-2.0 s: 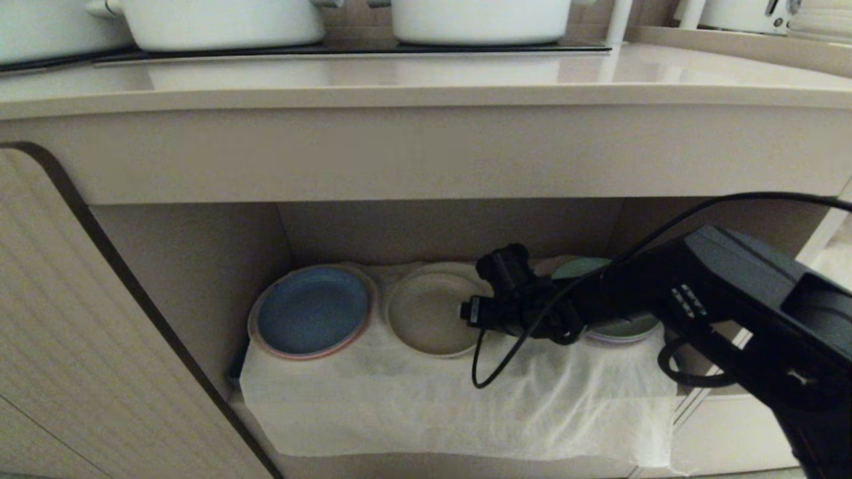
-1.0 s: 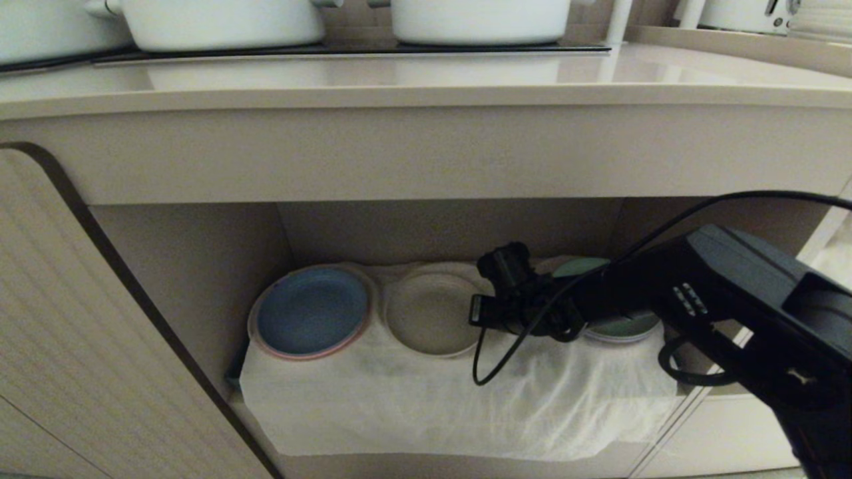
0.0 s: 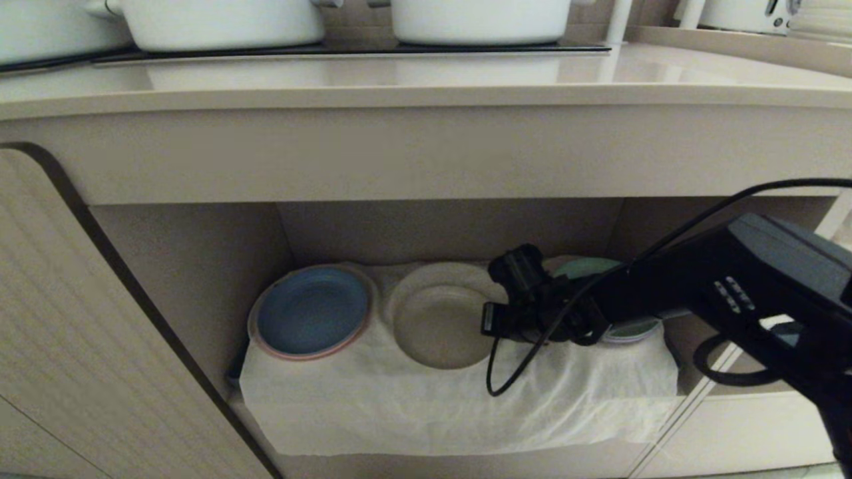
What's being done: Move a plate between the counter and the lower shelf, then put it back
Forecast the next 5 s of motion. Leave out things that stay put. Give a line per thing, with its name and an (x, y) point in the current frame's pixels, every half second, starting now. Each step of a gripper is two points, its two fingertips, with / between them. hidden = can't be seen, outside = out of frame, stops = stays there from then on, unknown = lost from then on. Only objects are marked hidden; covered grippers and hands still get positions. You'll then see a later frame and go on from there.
cream plate: (446, 326) (452, 332) (458, 337) (469, 348) (489, 363) (510, 378) (537, 390) (568, 394) (604, 416) (634, 440) (662, 467)
robot's right gripper: (497, 328)/(499, 328) (506, 335)/(507, 335) (514, 338)/(515, 338) (526, 349)/(528, 350) (544, 361)/(546, 361) (572, 376)/(574, 377) (601, 387)/(603, 388) (634, 392)/(636, 392) (677, 419)/(679, 420) (715, 451)/(717, 452) outside

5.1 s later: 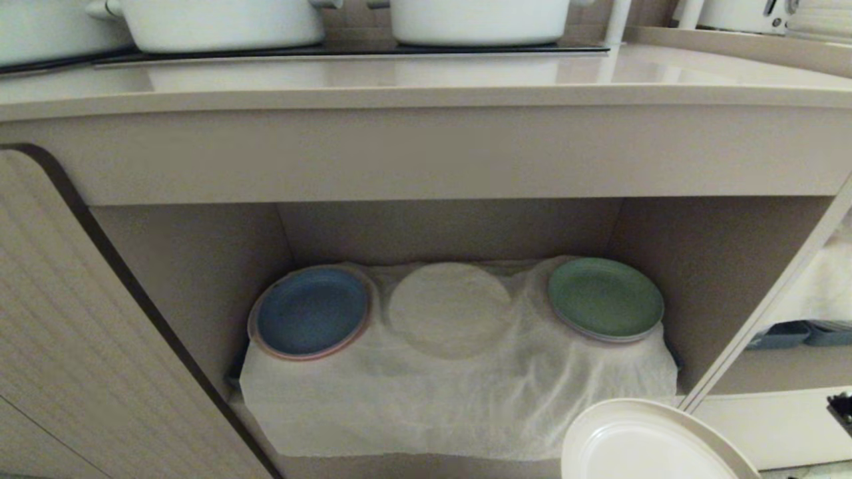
cream plate: (666, 471) (677, 478) stops

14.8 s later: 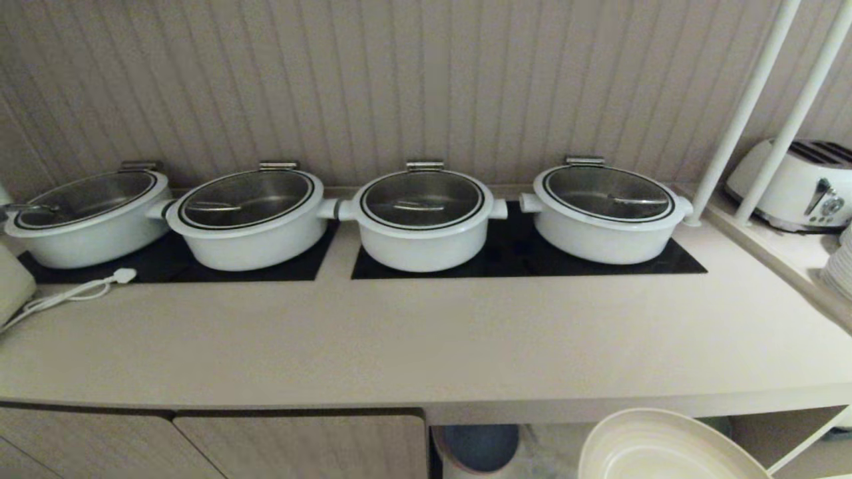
cream plate: (682, 474) (683, 473) (684, 472) (684, 471) (682, 465) (670, 455) (614, 412) (532, 343) (493, 326) (466, 323) (458, 322)
robot's right gripper: outside outside outside outside outside outside (693, 419)/(696, 420) (596, 343)/(598, 343) (537, 322)/(539, 322) (516, 326)/(517, 327) (509, 327)/(511, 327)

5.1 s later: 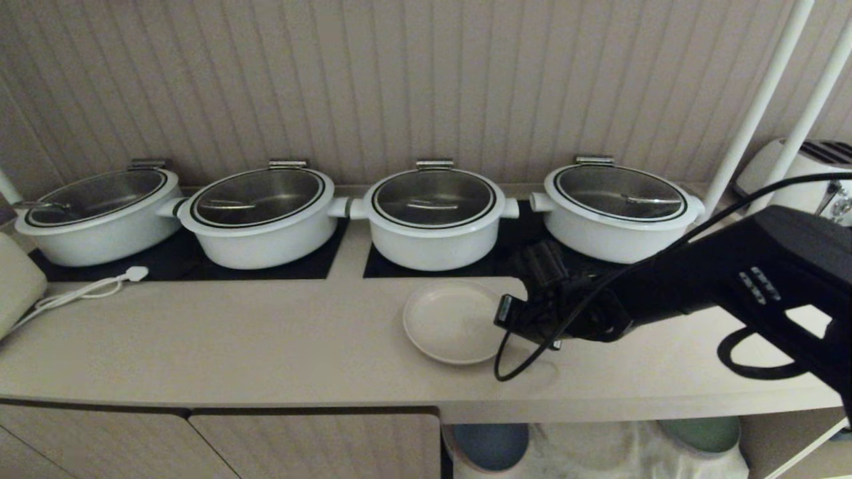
robot's right gripper: (509, 327)/(511, 328) (498, 323)/(522, 333) (492, 312)/(532, 329) (509, 311)/(560, 330) (572, 333)/(606, 341) (702, 357)/(705, 357) (805, 419)/(809, 418) outside outside outside outside

